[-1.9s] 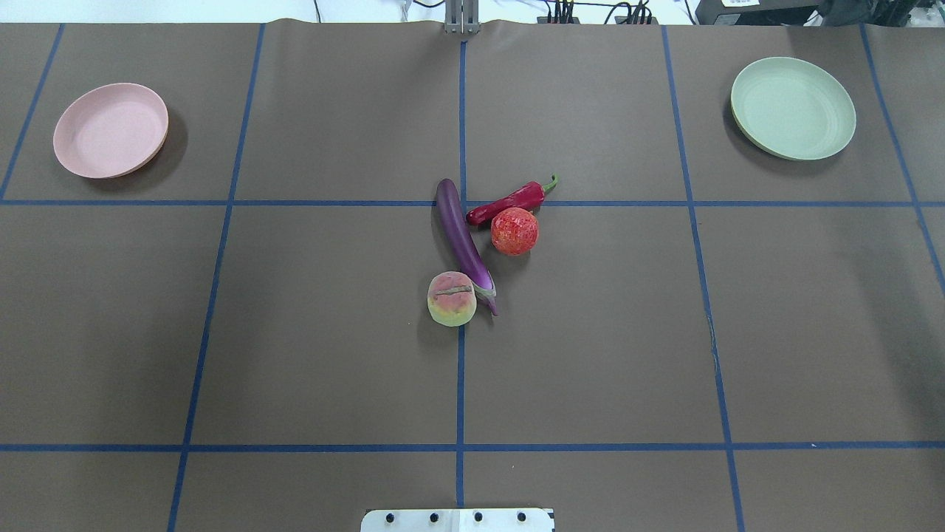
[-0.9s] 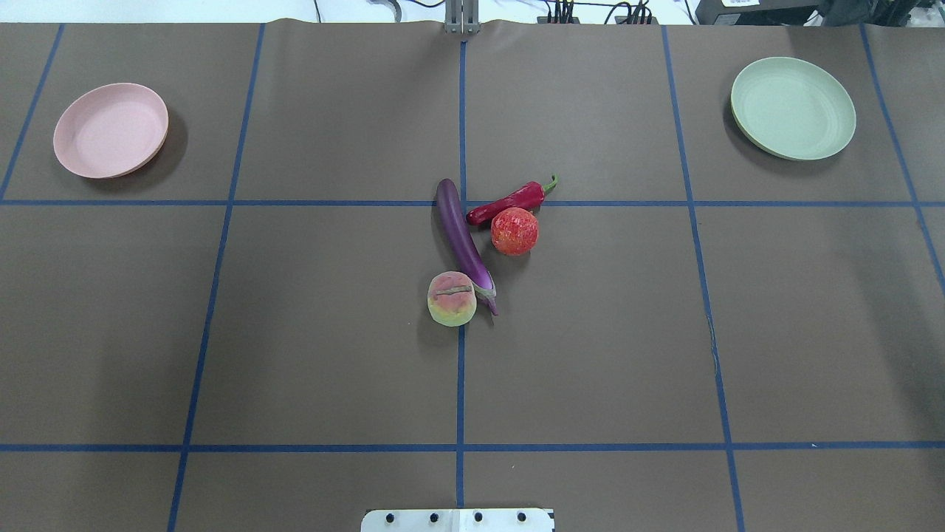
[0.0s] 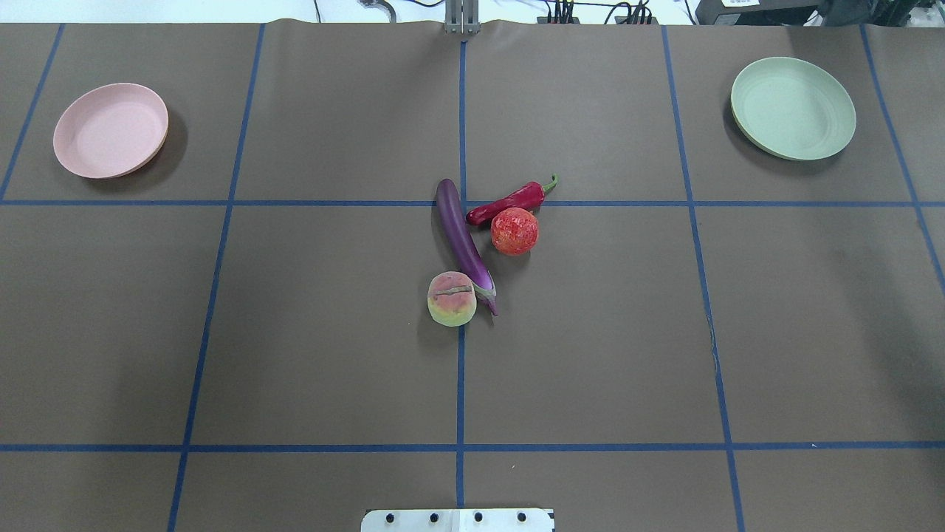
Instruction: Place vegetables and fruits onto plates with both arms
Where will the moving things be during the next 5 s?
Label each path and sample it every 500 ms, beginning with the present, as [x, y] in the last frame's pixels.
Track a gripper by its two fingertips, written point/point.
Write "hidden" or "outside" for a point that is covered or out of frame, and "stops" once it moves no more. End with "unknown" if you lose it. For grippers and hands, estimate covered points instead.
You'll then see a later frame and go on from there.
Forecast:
purple eggplant: [464, 245] [464, 245] [464, 245] [464, 245] [464, 245] [464, 245] [464, 245] [462, 230] [424, 169] [357, 97] [314, 87]
robot's left gripper: outside [17, 191]/[72, 178] [196, 199]/[254, 182] [338, 223]/[394, 209] [392, 229]/[445, 218] [418, 238]/[468, 228] [427, 243]/[473, 233] [446, 243]/[469, 237] [420, 155]/[441, 146] [322, 88]/[342, 78] [278, 78]/[297, 69]
robot's right gripper: outside [889, 204]/[935, 203] [760, 199]/[809, 207] [687, 205]/[738, 214] [650, 217]/[701, 226] [629, 224]/[681, 233] [624, 227]/[675, 236] [616, 227]/[668, 236] [575, 214]/[628, 226] [520, 198]/[572, 217] [496, 209]/[545, 231]

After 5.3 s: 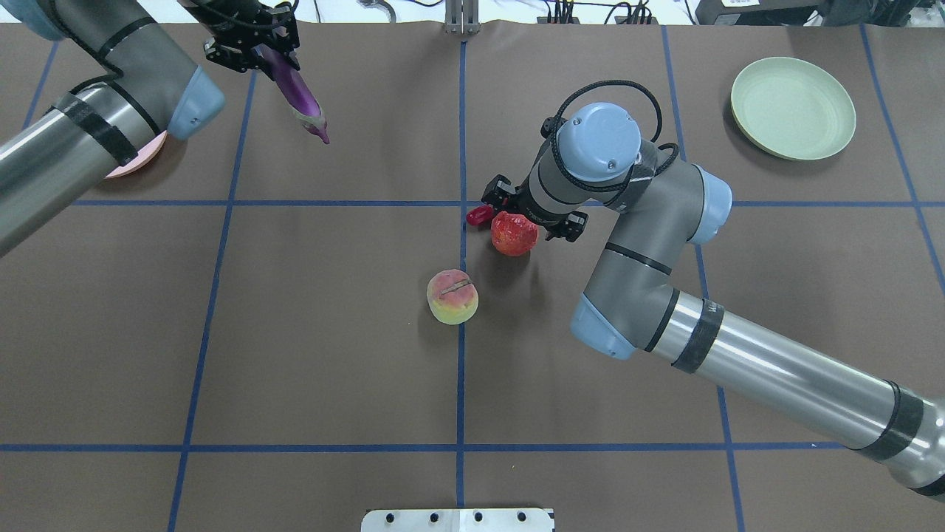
purple eggplant: [289, 81] [265, 71] [197, 85] [122, 103] [95, 110] stops
red pomegranate: [514, 231] [511, 232] [514, 207] [518, 178] [623, 117] [732, 92] [793, 93] [828, 101] stops
robot's left gripper: [276, 77]/[296, 68] [251, 65]/[271, 56] [168, 69]/[189, 65] [109, 96]/[131, 93] [74, 99]/[102, 99] [88, 71]/[143, 66] [206, 99]/[256, 78] [315, 138]/[362, 110] [379, 153]/[425, 121] [463, 179]/[494, 134] [495, 205]/[506, 155]
robot's right gripper: [496, 212]/[544, 234] [487, 213]/[535, 235] [484, 218]/[526, 237] [498, 166]/[540, 187] [601, 100]/[642, 120] [713, 77]/[756, 92] [785, 84]/[830, 94] [806, 92]/[850, 101] [799, 80]/[852, 90] [781, 68]/[833, 80] [777, 66]/[828, 79]

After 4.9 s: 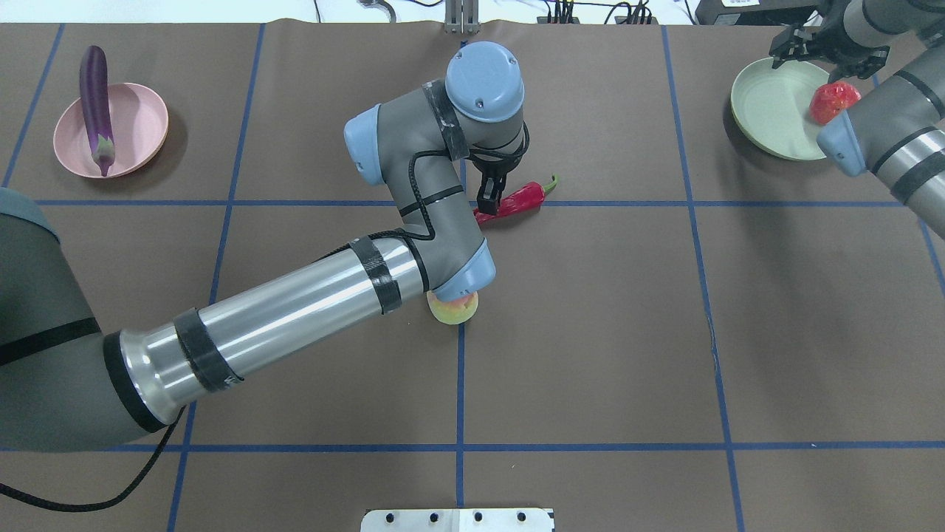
red chili pepper: [511, 202] [511, 202] [511, 202] [509, 187] [507, 166] [431, 109] [280, 81] [228, 95] [179, 112] [131, 128] [128, 129]
robot's left gripper: [493, 201]/[507, 151] [501, 219]/[506, 170] [500, 226]/[504, 181] [500, 210]/[502, 189] [495, 178]/[497, 164] [417, 114]/[424, 102] [263, 78]/[274, 69] [140, 80]/[154, 75] [98, 98]/[114, 94] [79, 96]/[127, 82] [85, 94]/[136, 76]
robot's right gripper: [777, 66]/[828, 79] [778, 67]/[830, 81] [779, 69]/[830, 82] [781, 73]/[833, 86] [779, 70]/[831, 83] [736, 67]/[787, 82] [653, 97]/[699, 120] [583, 133]/[629, 165] [498, 193]/[545, 229] [451, 240]/[497, 275] [432, 263]/[474, 301]

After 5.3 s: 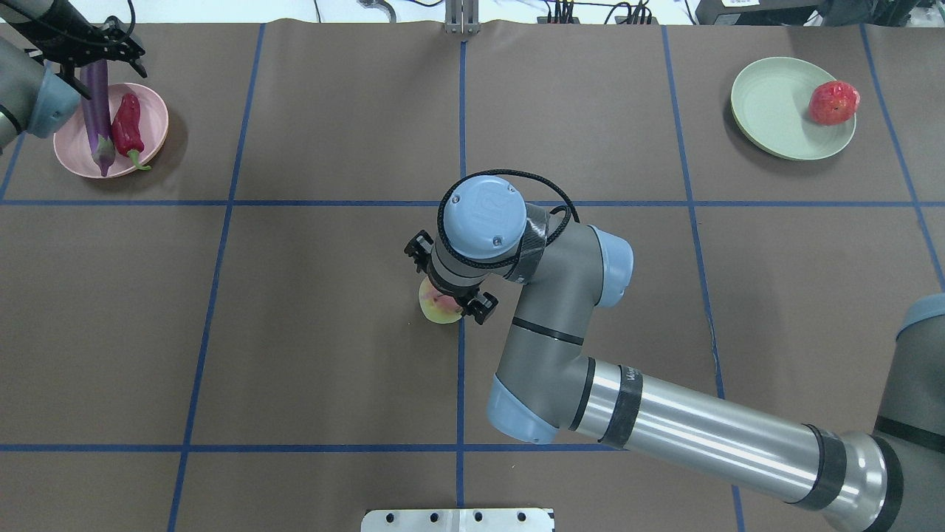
pink and yellow peach: [443, 297] [437, 294] [438, 294] [436, 292] [433, 290] [527, 238] [638, 178] [748, 118] [774, 110] stops
robot's left gripper: [92, 96]/[143, 77] [95, 95]/[146, 75] [98, 93]/[149, 72] [99, 93]/[149, 71] [99, 93]/[149, 70] [108, 90]/[158, 67] [120, 90]/[169, 67] stops
robot's right gripper: [423, 270]/[464, 309] [421, 276]/[462, 314] [418, 271]/[457, 311] [419, 268]/[457, 308] [419, 270]/[453, 306] [451, 225]/[485, 261] [590, 137]/[629, 165] [725, 101]/[770, 119] [783, 103]/[831, 118] [765, 104]/[810, 120] [756, 102]/[801, 119]

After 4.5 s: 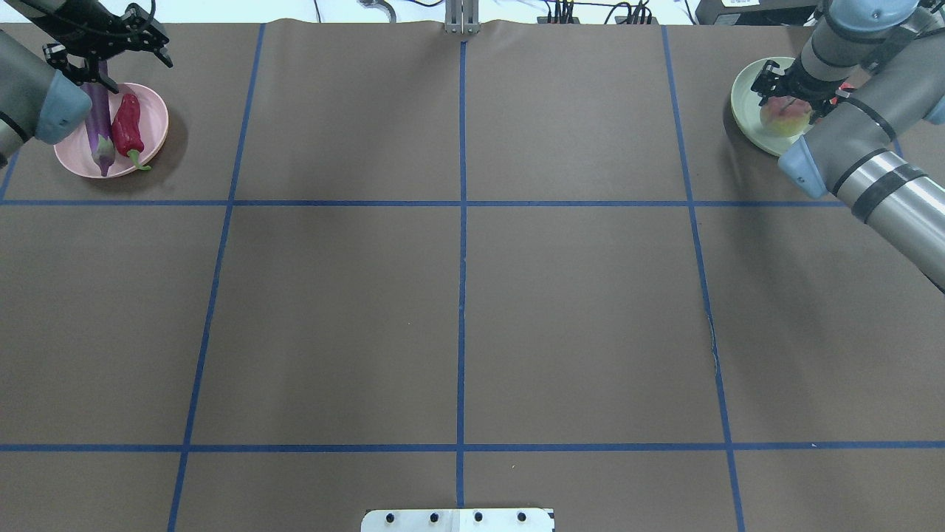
robot's left gripper: [119, 89]/[169, 66] [119, 90]/[169, 67] [101, 101]/[153, 83] [49, 135]/[103, 130] outside/[36, 142] outside outside outside outside outside outside
robot's right gripper: [764, 104]/[809, 120] [756, 102]/[801, 119] [761, 93]/[810, 113] [820, 122]/[875, 136] [901, 156]/outside outside outside outside stops

